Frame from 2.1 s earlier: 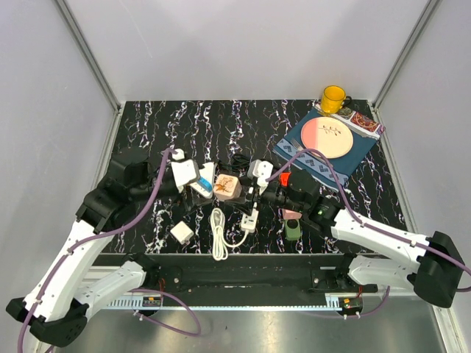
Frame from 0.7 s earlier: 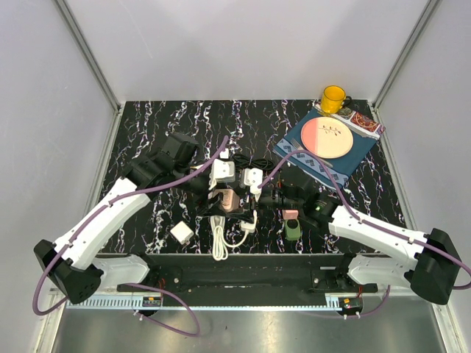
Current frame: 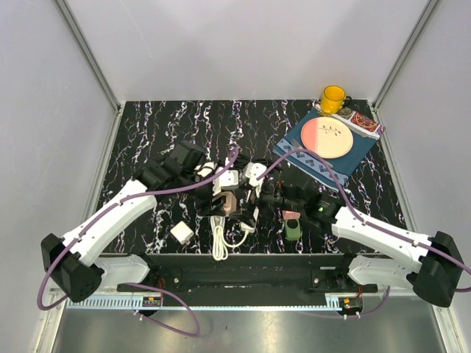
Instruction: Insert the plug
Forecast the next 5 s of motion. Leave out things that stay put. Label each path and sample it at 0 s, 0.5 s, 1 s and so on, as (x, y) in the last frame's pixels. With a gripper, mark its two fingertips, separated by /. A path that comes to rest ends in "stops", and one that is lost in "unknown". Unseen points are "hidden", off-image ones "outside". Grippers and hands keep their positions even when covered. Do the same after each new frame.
pink patterned cube plug: (226, 203) (236, 204) (247, 203) (250, 202) (250, 201) (250, 201) (253, 202) (262, 203) (264, 205) (260, 209) (260, 210)
white power strip: (252, 210) (252, 210) (252, 210) (252, 210) (252, 210) (252, 210) (253, 211) (262, 212) (264, 214) (259, 217) (259, 217)
robot's left gripper: (227, 196)/(227, 213) (237, 195)/(237, 210) (249, 198)/(248, 213) (253, 197)/(252, 211) (255, 196)/(253, 209) (253, 197)/(252, 210) (256, 197)/(255, 211) (266, 199)/(268, 213) (266, 201)/(269, 215) (262, 203)/(266, 217) (259, 196)/(268, 216)
robot's right gripper: (230, 214)/(239, 188) (269, 187)/(293, 177) (284, 180)/(309, 177) (286, 182)/(311, 179) (287, 184)/(312, 180) (287, 185)/(311, 181) (285, 186)/(309, 181) (282, 187)/(306, 181) (277, 191)/(300, 185) stops

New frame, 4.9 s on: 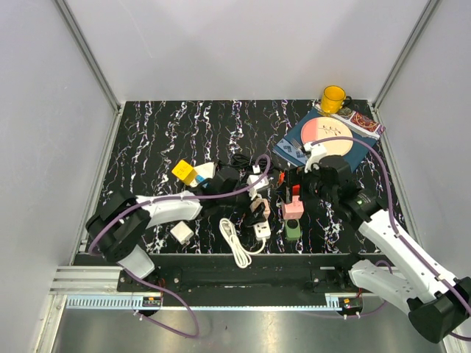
pink patterned cube plug: (260, 210) (259, 210) (259, 210) (257, 211) (253, 212) (250, 212) (246, 182) (245, 179) stops
white power strip: (259, 217) (259, 217) (259, 217) (257, 217) (255, 218) (253, 217) (248, 188) stops
robot's left gripper: (259, 198)/(267, 219) (211, 148)/(233, 163) (157, 150)/(186, 155) (146, 155)/(177, 159) (144, 156)/(175, 159) (143, 155)/(174, 159) (143, 156)/(174, 160) (154, 178)/(182, 179) (156, 224)/(180, 213) (167, 236)/(189, 225) (176, 241)/(194, 232)
robot's right gripper: (276, 190)/(298, 184) (264, 195)/(287, 190) (247, 206)/(270, 202) (247, 214)/(266, 211) (245, 218)/(261, 213) (244, 218)/(259, 211) (239, 186)/(254, 181) (236, 185)/(259, 176) (248, 183)/(271, 177) (250, 189)/(272, 184) (248, 191)/(270, 186)

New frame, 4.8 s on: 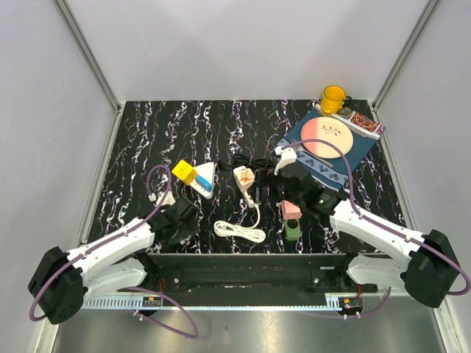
white cube plug: (182, 233) hidden hidden (194, 199) (219, 187) (228, 186) (237, 186) (263, 184) (290, 181) hidden hidden
robot's left gripper: (175, 240)/(194, 231) (176, 242)/(192, 232) (175, 237)/(189, 230) (188, 207)/(203, 207) (214, 187)/(228, 196) (228, 184)/(240, 195) (229, 181)/(246, 197) (235, 188)/(259, 199) (245, 218)/(263, 231) (244, 228)/(255, 235) (197, 222)/(210, 227)
robot's right gripper: (248, 190)/(270, 185) (247, 193)/(268, 187) (244, 197)/(265, 191) (235, 191)/(254, 184) (229, 186)/(248, 178) (225, 189)/(240, 182) (232, 189)/(238, 185) (266, 175)/(274, 173) (287, 180)/(296, 179) (285, 181)/(294, 179) (268, 185)/(275, 180)

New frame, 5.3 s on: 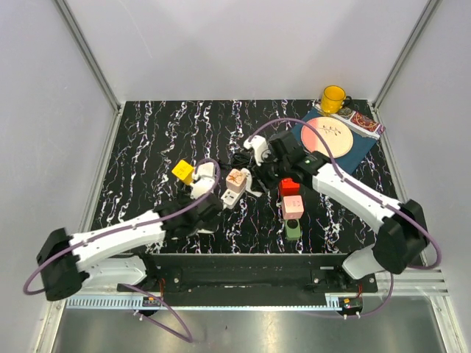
white cube plug: (254, 185) (230, 191) hidden hidden hidden hidden hidden hidden hidden (234, 191) (234, 191)
robot's left gripper: (188, 213)/(212, 218) (150, 180)/(178, 177) (137, 178)/(165, 172) stops
robot's right gripper: (252, 189)/(257, 183) (229, 195)/(233, 188) (226, 191)/(230, 184) (227, 195)/(231, 188) (226, 195)/(231, 188) (228, 197)/(233, 190) (224, 194)/(228, 187) (225, 195)/(229, 189) (225, 199)/(232, 189) (221, 197)/(235, 181) (231, 168)/(253, 158)

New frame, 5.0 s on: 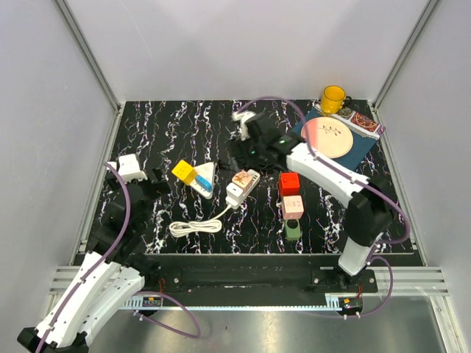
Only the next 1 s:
robot's left gripper: (133, 176)/(162, 170) (115, 183)/(143, 172) (106, 186)/(133, 174)
robot's right gripper: (232, 166)/(254, 157) (319, 139)/(346, 148) (359, 164)/(388, 176)

